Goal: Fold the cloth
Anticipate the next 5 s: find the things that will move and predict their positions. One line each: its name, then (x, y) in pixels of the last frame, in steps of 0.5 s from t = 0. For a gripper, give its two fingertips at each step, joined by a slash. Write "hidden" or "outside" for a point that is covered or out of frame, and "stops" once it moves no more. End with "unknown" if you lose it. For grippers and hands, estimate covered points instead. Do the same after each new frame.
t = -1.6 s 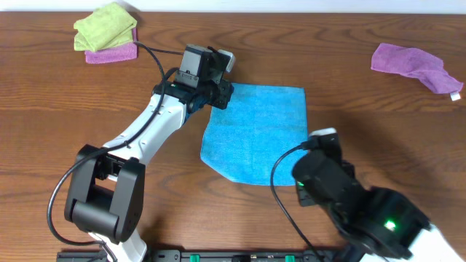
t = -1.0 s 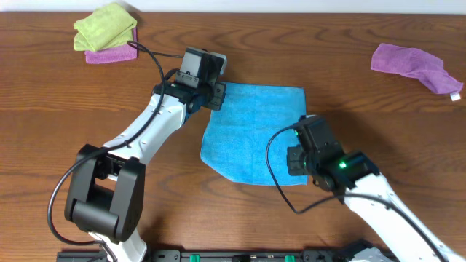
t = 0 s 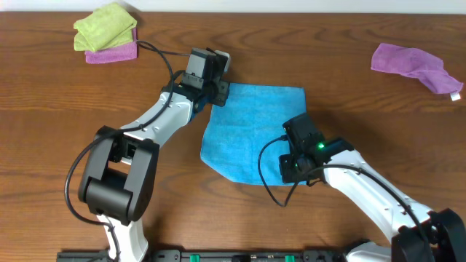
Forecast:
blue cloth: (257, 134) (257, 134) (257, 134) (261, 135) (267, 137) (273, 139) (275, 140) stops
robot's left gripper: (222, 84)/(223, 84) (226, 90)/(227, 90) (231, 92)/(231, 93) (234, 93)/(235, 93) (236, 91)/(236, 92) (229, 90)/(229, 91) (221, 91)/(222, 92) (225, 84)/(225, 85) (241, 101)/(242, 101) (237, 111)/(237, 111) (236, 111)/(236, 111)
robot's right gripper: (290, 172)/(290, 172) (293, 180)/(293, 180) (295, 180)/(295, 180) (296, 183)/(296, 183) (314, 177)/(314, 177) (331, 175)/(331, 175) stops

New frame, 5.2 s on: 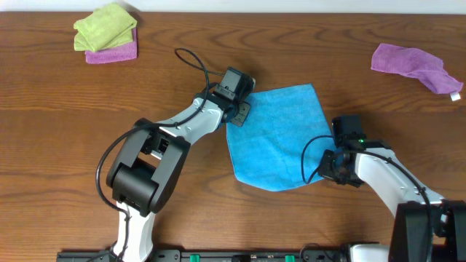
blue cloth: (277, 139) (282, 132) (284, 128) (284, 126) (281, 124) (272, 119) (261, 113) (256, 110) (250, 108) (251, 108) (254, 112)
robot's left gripper: (238, 107)/(238, 107) (242, 98)/(242, 99) (246, 91)/(247, 91) (246, 91)/(246, 91) (243, 86)/(244, 87) (233, 84)/(233, 85) (213, 77)/(213, 78) (207, 72)/(207, 72) (209, 62)/(210, 63) (208, 87)/(209, 87) (203, 100)/(204, 101)
robot's right gripper: (334, 175)/(334, 175) (335, 168)/(335, 168) (336, 160)/(336, 160) (336, 112)/(336, 112) (325, 108)/(325, 108) (324, 113)/(324, 113) (315, 116)/(315, 116) (297, 122)/(297, 122) (299, 127)/(299, 127) (299, 133)/(299, 133) (304, 142)/(304, 142)

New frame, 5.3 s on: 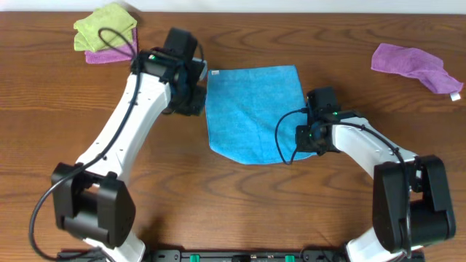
robot's left gripper: (191, 109)/(192, 109) (178, 146)/(179, 146) (193, 152)/(196, 153) (204, 151)/(208, 151) (207, 147)/(213, 147) (211, 144)/(218, 144) (224, 145)/(232, 144) (237, 136)/(242, 135) (217, 152)/(223, 149) (208, 162)/(214, 161) (214, 155)/(219, 155)
robot's right gripper: (307, 146)/(307, 146) (307, 146)/(307, 146) (301, 143)/(322, 143) (321, 135)/(354, 136) (317, 149)/(345, 153) (315, 152)/(341, 156) (315, 153)/(341, 156) (315, 153)/(341, 156) (315, 153)/(341, 156) (295, 151)/(314, 149) (287, 153)/(307, 149)

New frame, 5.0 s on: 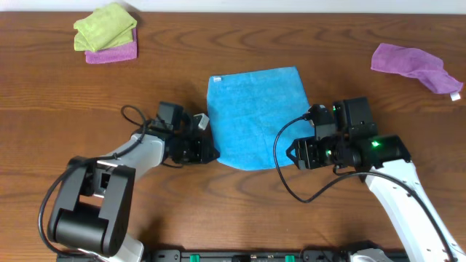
robot's left gripper: (214, 155)/(219, 155) (218, 159)/(223, 159) (221, 165)/(225, 164) (220, 162)/(227, 161) (217, 156)/(226, 156) (224, 152)/(234, 153) (230, 160)/(241, 161) (235, 178)/(244, 177) (236, 179)/(243, 179) (237, 178)/(237, 178) (228, 178)/(229, 177)
robot's right gripper: (287, 153)/(307, 149) (288, 155)/(308, 151) (288, 158)/(308, 154) (288, 159)/(308, 155) (288, 159)/(309, 155) (289, 161)/(309, 157) (289, 162)/(309, 159) (289, 162)/(309, 159) (297, 156)/(319, 153) (316, 145)/(337, 149) (324, 143)/(345, 149)

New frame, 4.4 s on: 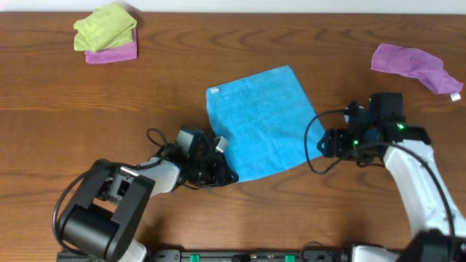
blue cloth: (263, 124) (258, 125) (254, 127) (248, 125) (248, 126) (250, 126) (250, 126) (250, 126) (250, 118) (250, 109) (250, 102)
robot's left gripper: (237, 179)/(238, 179) (233, 179)/(234, 179) (208, 172)/(208, 172) (193, 160)/(193, 160) (193, 161)/(193, 161) (203, 164)/(204, 164) (203, 164)/(204, 164) (204, 160)/(204, 160) (205, 129)/(205, 129) (202, 107)/(203, 107) (204, 94)/(205, 94)
robot's right gripper: (318, 145)/(340, 149) (323, 143)/(344, 149) (321, 144)/(341, 151) (311, 152)/(329, 158) (293, 161)/(308, 166) (291, 171)/(304, 177) (291, 168)/(296, 171) (294, 171)/(294, 171) (299, 140)/(299, 140) (295, 116)/(295, 116) (294, 94)/(294, 94)

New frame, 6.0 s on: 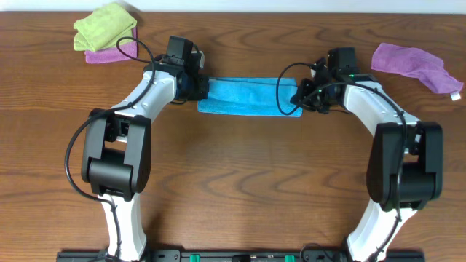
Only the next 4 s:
robot's left gripper: (203, 91)/(204, 92) (199, 94)/(203, 94) (190, 76)/(201, 77) (210, 78)/(211, 78) (211, 87)/(212, 87) (212, 95)/(212, 96) stops
robot's right gripper: (292, 101)/(292, 101) (290, 103)/(299, 107) (285, 93)/(307, 101) (317, 96)/(329, 101) (320, 98)/(341, 106) (313, 90)/(341, 100) (300, 95)/(321, 107) (296, 98)/(315, 110) (285, 98)/(299, 110)

